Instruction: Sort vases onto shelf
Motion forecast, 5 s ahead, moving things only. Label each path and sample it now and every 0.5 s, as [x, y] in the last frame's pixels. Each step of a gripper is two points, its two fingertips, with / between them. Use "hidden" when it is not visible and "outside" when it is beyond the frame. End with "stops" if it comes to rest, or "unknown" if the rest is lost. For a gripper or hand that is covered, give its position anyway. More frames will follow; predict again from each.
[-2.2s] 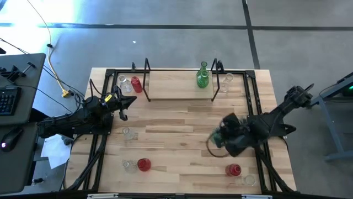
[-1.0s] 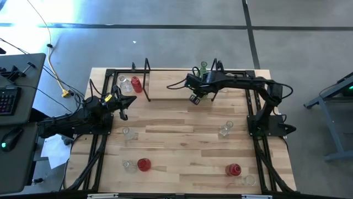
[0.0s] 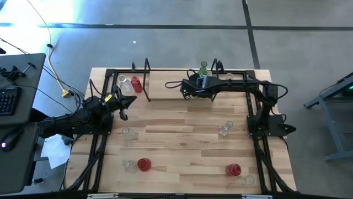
robot's right gripper: [195, 88]/[197, 87] [193, 88]/[198, 87] [194, 87]/[199, 85] [186, 92]/[190, 90] [193, 94]/[193, 94] [196, 95]/[196, 94] [199, 95]/[199, 95] [199, 95]/[200, 95] [199, 93]/[199, 93] [199, 101]/[199, 101] [192, 108]/[192, 108]

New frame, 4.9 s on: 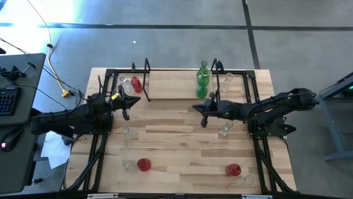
clear glass vase: [125, 85] [125, 85] hidden hidden [125, 85] [125, 85] [125, 85] [125, 85] [126, 85] [126, 79] [125, 68]
robot's left gripper: [141, 98]/[141, 98] [146, 101]/[146, 102] [133, 89]/[133, 89] [120, 87]/[120, 87] [119, 83]/[121, 85] [118, 79]/[124, 86] [120, 79]/[124, 86] [122, 80]/[125, 85] [122, 82]/[123, 85] [116, 84]/[117, 84] [113, 78]/[114, 79]
robot's right gripper: [192, 107]/[192, 107] [192, 104]/[192, 104] [192, 102]/[192, 102] [192, 101]/[192, 101] [193, 98]/[193, 98] stops

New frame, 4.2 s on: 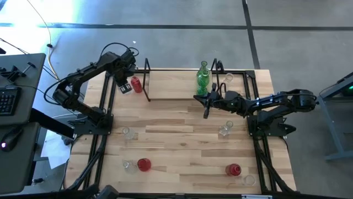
clear glass vase: [126, 86] [125, 75] [125, 64] [130, 53] [155, 60] [171, 74] [177, 80] [179, 83] stops
robot's left gripper: [121, 83]/[122, 84] [115, 83]/[115, 83] [110, 72]/[110, 72] [118, 49]/[119, 49] [148, 53]/[148, 54] [165, 70]/[165, 70] [174, 78]/[174, 78] [177, 80]/[177, 80] [177, 80]/[177, 82] stops

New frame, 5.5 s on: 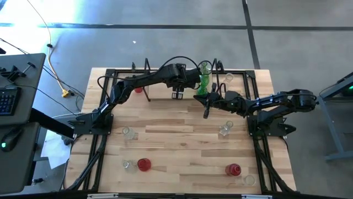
clear glass vase: [180, 85] [180, 85] [180, 85] [180, 85] [181, 84] [182, 83] [183, 81] stops
robot's left gripper: [180, 78]/[179, 84] [177, 72]/[177, 78] [172, 80]/[172, 80] [175, 93]/[175, 93] [173, 89]/[173, 89] [176, 88]/[176, 88] [181, 87]/[181, 87] [183, 81]/[183, 81] [184, 84]/[184, 84] [185, 80]/[185, 80] [183, 80]/[183, 80]
robot's right gripper: [193, 97]/[193, 97] [193, 97]/[193, 97] [193, 97]/[193, 97] [194, 99]/[194, 99] [202, 97]/[202, 97] stops

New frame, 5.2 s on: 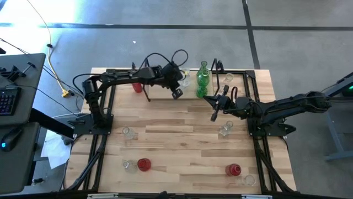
clear glass vase: [185, 78] [185, 78] [187, 76] [188, 76] [188, 76] [188, 76] hidden hidden [189, 73] stops
robot's left gripper: [179, 85]/[179, 85] [180, 82]/[180, 82] [182, 78]/[182, 78] [185, 84]/[185, 84] [185, 80]/[185, 80] [186, 80]/[186, 80] [186, 86]/[186, 86] [187, 86]/[187, 86] [187, 81]/[187, 81] [188, 78]/[188, 78] [188, 76]/[188, 76]

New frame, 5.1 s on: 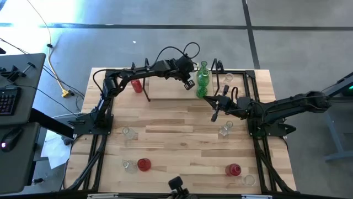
robot's left gripper: [189, 76]/[189, 76] [189, 75]/[189, 75] [183, 76]/[183, 76] [184, 76]/[184, 76] [183, 77]/[183, 77] [178, 86]/[178, 86] [163, 92]/[163, 92] [160, 95]/[160, 95] stops
robot's right gripper: [203, 97]/[203, 97] [203, 97]/[203, 97] [203, 97]/[203, 97] [203, 97]/[203, 97] [203, 98]/[203, 98] [205, 96]/[205, 96] [219, 87]/[224, 83] [235, 79]/[243, 75] [229, 78]/[237, 76] [231, 76]/[238, 74] [227, 78]/[231, 77]

